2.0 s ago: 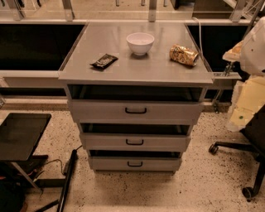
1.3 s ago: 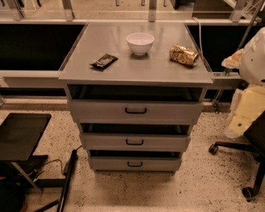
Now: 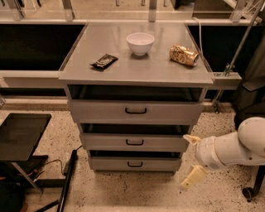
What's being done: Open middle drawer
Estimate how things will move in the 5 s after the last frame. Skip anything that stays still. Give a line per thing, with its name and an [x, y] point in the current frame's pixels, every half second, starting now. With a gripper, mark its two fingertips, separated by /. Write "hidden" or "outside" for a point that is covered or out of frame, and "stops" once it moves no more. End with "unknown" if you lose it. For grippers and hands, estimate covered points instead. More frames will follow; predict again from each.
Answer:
robot gripper: [184, 136]/[181, 189] [185, 134]/[180, 185] [185, 130]/[173, 177] [185, 124]/[166, 165] [183, 121]/[162, 159] [176, 121]/[157, 158] [166, 124]/[149, 157] [162, 135]/[144, 167] [161, 137]/[142, 167] [160, 134]/[141, 163] [160, 131]/[140, 159]

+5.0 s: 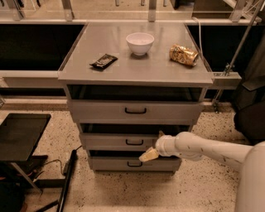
robot gripper: [160, 131]/[140, 159] [163, 127]/[141, 151] [163, 126]/[141, 151] [162, 126]/[143, 148] [161, 127]/[145, 146] [159, 128]/[146, 144] [155, 131]/[147, 144] [155, 133]/[148, 143] [153, 136]/[152, 139] [157, 153]/[155, 157] [158, 162]/[156, 166]

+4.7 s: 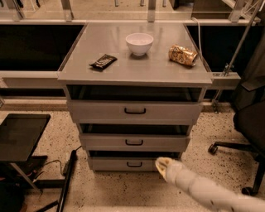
robot gripper: [159, 159]/[157, 162] [158, 164]/[156, 167] [158, 169]/[156, 172] [164, 161]/[150, 183] [173, 154]/[148, 193] [171, 142]/[151, 179] [170, 129]/[154, 165] [171, 128]/[154, 162] [171, 126]/[152, 155] [170, 126]/[151, 151] [169, 126]/[149, 151]

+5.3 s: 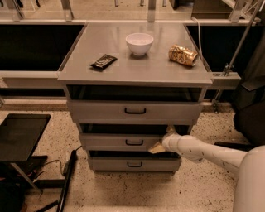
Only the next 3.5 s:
robot gripper: [169, 126]/[149, 151] [164, 127]/[151, 144] [161, 129]/[152, 142] [159, 131]/[152, 142] [158, 133]/[152, 144] [158, 141]/[155, 146] [154, 158]/[151, 161] [153, 161]/[150, 164]

